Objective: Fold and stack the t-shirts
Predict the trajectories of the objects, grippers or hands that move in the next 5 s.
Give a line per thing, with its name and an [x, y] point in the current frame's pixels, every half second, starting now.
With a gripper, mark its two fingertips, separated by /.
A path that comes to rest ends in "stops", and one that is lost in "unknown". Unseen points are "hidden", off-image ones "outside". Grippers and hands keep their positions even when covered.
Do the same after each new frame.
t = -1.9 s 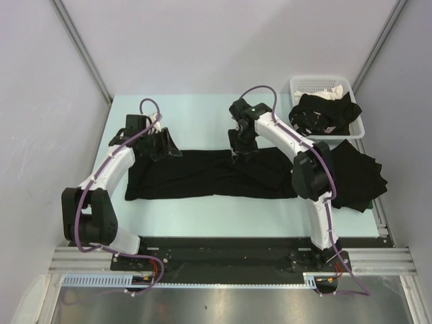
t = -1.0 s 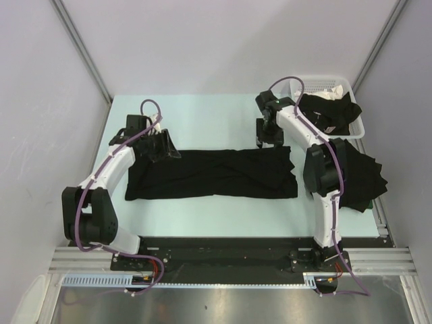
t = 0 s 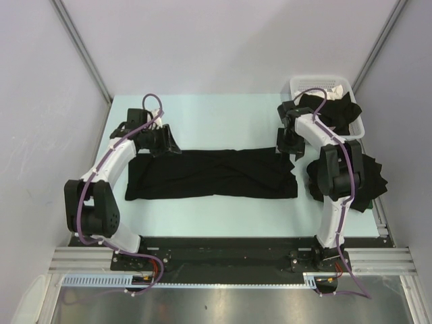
black t-shirt: [213, 173] [213, 173] [213, 173] [213, 173] [213, 173] [213, 173] [213, 173] [213, 173] [213, 172] [211, 166] [209, 161]
robot's right gripper: [283, 158]/[296, 159] [286, 160]/[299, 162] [282, 159]/[295, 162] [282, 159]/[295, 161] [275, 160]/[288, 161] [280, 163]/[293, 164] [280, 163]/[290, 164] [283, 164]/[283, 164] [282, 161]/[282, 161] [278, 141]/[278, 141] [262, 127]/[262, 127]

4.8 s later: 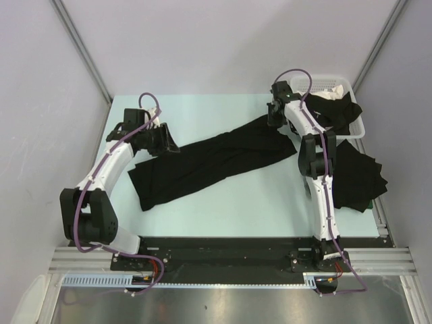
robot's left gripper: [172, 152]/[179, 150] [171, 153]/[178, 150] [170, 158]/[178, 156] [171, 161]/[178, 159] [171, 171]/[179, 168] [156, 183]/[165, 179] [148, 195]/[158, 190] [144, 197]/[154, 191] [146, 195]/[155, 191] [151, 191]/[151, 191] [151, 196]/[151, 196]
robot's right gripper: [271, 129]/[271, 129] [254, 123]/[254, 123] [260, 117]/[260, 117] [265, 118]/[268, 118] [262, 111]/[272, 111] [253, 94]/[264, 94] [260, 99]/[272, 99] [261, 103]/[272, 103] [270, 105]/[281, 105] [271, 103]/[282, 104] [266, 98]/[276, 99]

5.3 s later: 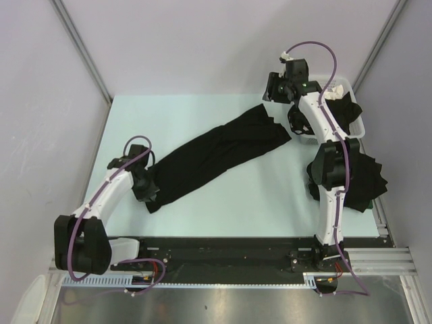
black t-shirt: [211, 158] [211, 158] [211, 158] [211, 158] [211, 158] [212, 158] [216, 162] [220, 166] [221, 170] [219, 174] [219, 174]
robot's left gripper: [153, 200]/[153, 200] [151, 206]/[157, 203] [151, 205]/[158, 202] [147, 210]/[159, 204] [155, 208]/[161, 204] [163, 207]/[163, 207] [178, 212]/[178, 212] [193, 219]/[193, 219] [189, 232]/[190, 232] [190, 218]/[200, 223] [210, 173]/[221, 177]
robot's right gripper: [264, 98]/[275, 100] [268, 98]/[279, 99] [272, 98]/[282, 100] [273, 98]/[283, 100] [283, 98]/[293, 101] [281, 98]/[291, 102] [273, 89]/[283, 92] [275, 84]/[285, 87] [272, 86]/[282, 91] [265, 95]/[276, 98] [253, 112]/[265, 113]

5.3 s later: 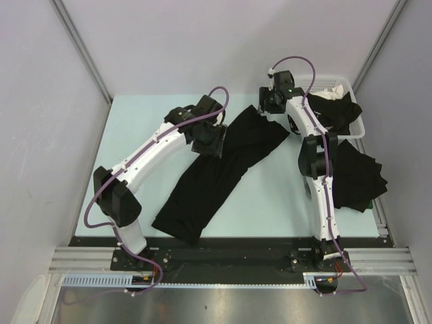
black t-shirt: [219, 174] [219, 174] [219, 174] [219, 174] [215, 173] [214, 169] [214, 166] stops
robot's left gripper: [208, 154]/[221, 156] [207, 154]/[220, 156] [207, 154]/[220, 156] [207, 149]/[220, 150] [204, 156]/[217, 158] [201, 164]/[214, 166] [200, 167]/[213, 169] stops
robot's right gripper: [259, 112]/[271, 113] [263, 117]/[275, 117] [259, 120]/[270, 121] [263, 123]/[265, 124] [256, 119]/[256, 119] [242, 106]/[242, 106] [237, 95]/[243, 97] [238, 95]/[252, 100] [236, 101]/[252, 102] [248, 110]/[265, 111] [257, 107]/[273, 108]

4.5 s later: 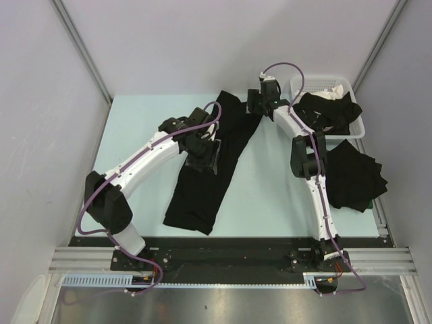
robot's left gripper: [202, 170]/[215, 172] [203, 169]/[216, 171] [204, 167]/[218, 169] [205, 167]/[218, 168] [205, 167]/[218, 168] [204, 168]/[217, 170] [204, 169]/[217, 171] [203, 167]/[216, 169] [183, 148]/[199, 149] [168, 160]/[186, 159] [166, 167]/[183, 167]
robot's right gripper: [249, 110]/[265, 110] [257, 107]/[273, 108] [257, 108]/[271, 109] [259, 113]/[267, 114] [261, 113]/[261, 113] [256, 108]/[256, 108] [250, 102]/[254, 103] [255, 102]/[271, 107] [228, 145]/[250, 139] [219, 181]/[243, 176] [216, 204]/[240, 203]

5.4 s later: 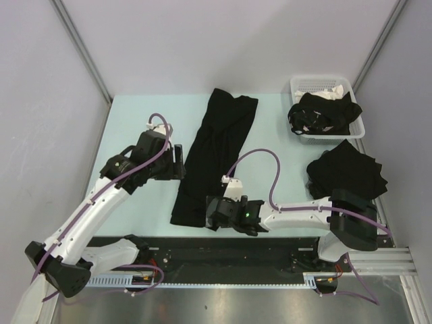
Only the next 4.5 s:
black t-shirt: [213, 159] [213, 159] [213, 159] [215, 159] [218, 160] [222, 162] stops
robot's left gripper: [167, 171]/[184, 171] [167, 173]/[184, 173] [167, 173]/[184, 173] [169, 172]/[186, 172] [171, 169]/[188, 169] [176, 167]/[193, 168] [180, 168]/[197, 168] [181, 207]/[195, 206] [187, 225]/[200, 223] [195, 231]/[208, 229]
robot's right gripper: [208, 217]/[231, 216] [202, 225]/[224, 224] [203, 226]/[218, 225] [220, 221]/[220, 221] [234, 218]/[234, 218] [239, 220]/[239, 220] [240, 230]/[240, 230] [243, 230]/[243, 230] [244, 227]/[244, 227] [246, 223]/[246, 223]

